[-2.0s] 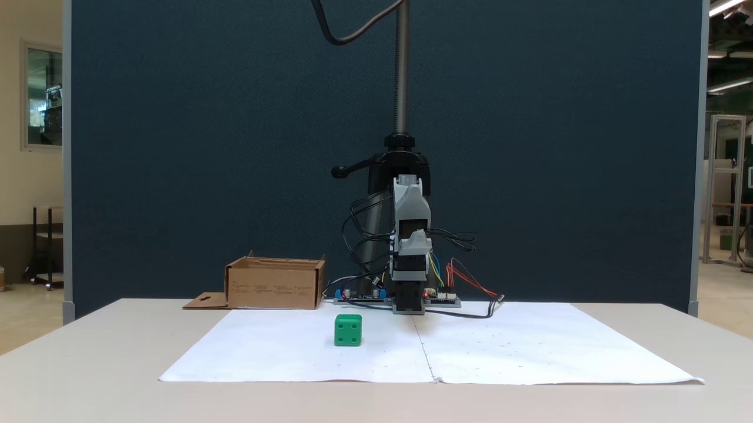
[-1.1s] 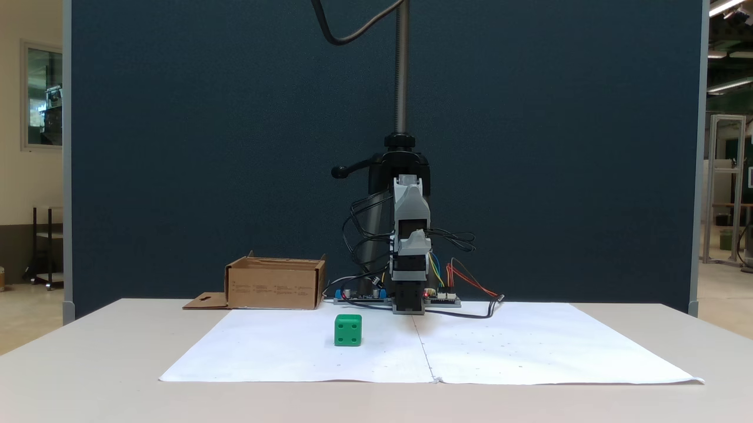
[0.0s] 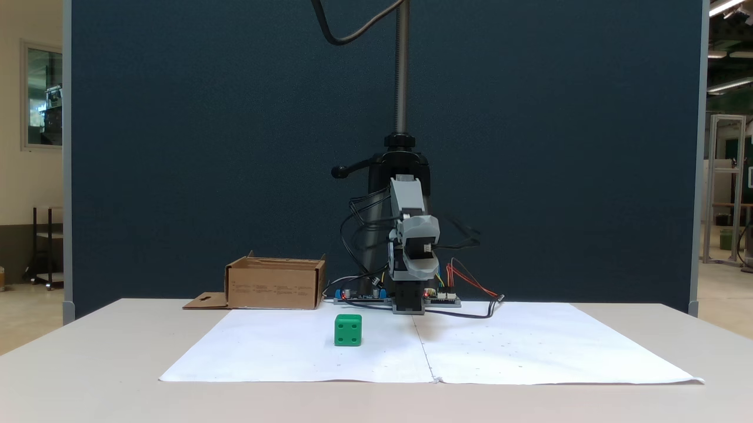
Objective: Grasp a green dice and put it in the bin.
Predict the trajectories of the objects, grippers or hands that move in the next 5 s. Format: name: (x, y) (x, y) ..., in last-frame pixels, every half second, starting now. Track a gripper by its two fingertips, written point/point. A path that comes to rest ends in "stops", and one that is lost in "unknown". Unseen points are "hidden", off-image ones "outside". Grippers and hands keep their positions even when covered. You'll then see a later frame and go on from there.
gripper: (429, 218)/(430, 257) (422, 181)/(422, 219) (418, 226)/(417, 242) (399, 249)/(396, 250) (366, 251)/(371, 252) (346, 263)/(355, 260) (349, 266)/(355, 262) (350, 273)/(355, 267) (348, 288)/(352, 278) (340, 289)/(348, 282) (339, 308)/(350, 296)

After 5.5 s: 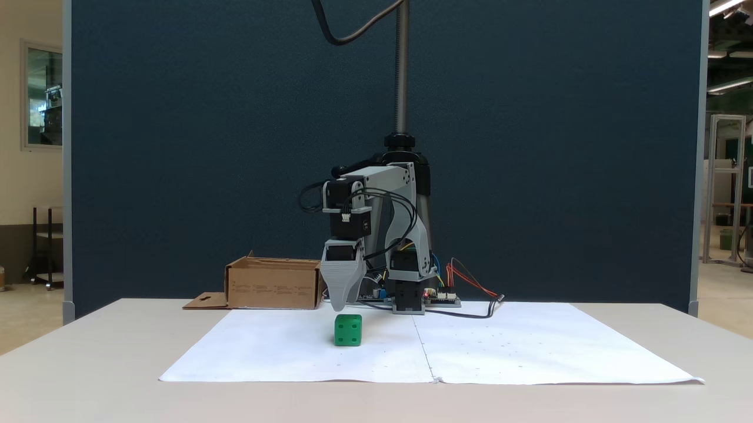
green dice: (348, 330) (348, 330) (348, 330) (348, 330) (348, 330) (348, 330) (348, 330) (357, 264) (306, 237) (287, 236) (280, 239)
gripper: (339, 318)/(349, 306) (346, 322)/(350, 309) (344, 323)/(348, 310) (342, 335)/(346, 321) (344, 347)/(347, 332) (344, 353)/(347, 343) (340, 351)/(344, 345) (347, 287)/(352, 287) (279, 246)/(295, 249) (262, 247)/(278, 250) (261, 250)/(277, 253)

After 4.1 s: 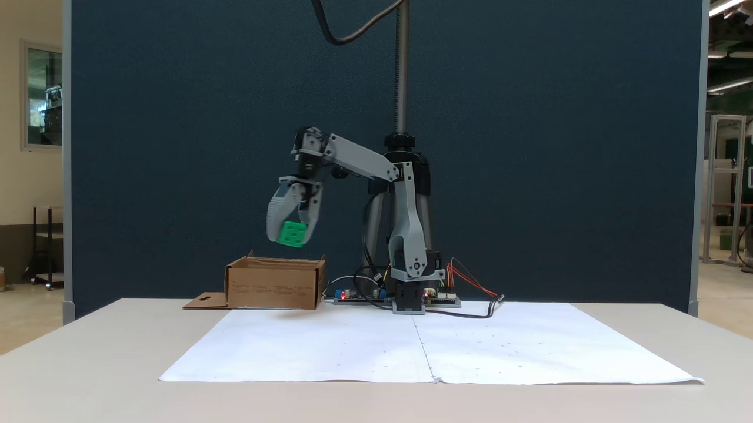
gripper: (268, 244)/(286, 247) (259, 249)/(275, 252) (262, 250)/(278, 253) (250, 250)/(280, 255) (235, 190)/(267, 214) (384, 181)/(391, 215) (412, 228)/(412, 260) (407, 276)/(408, 305) (407, 278)/(408, 310) (408, 244)/(409, 282) (409, 218)/(409, 256)

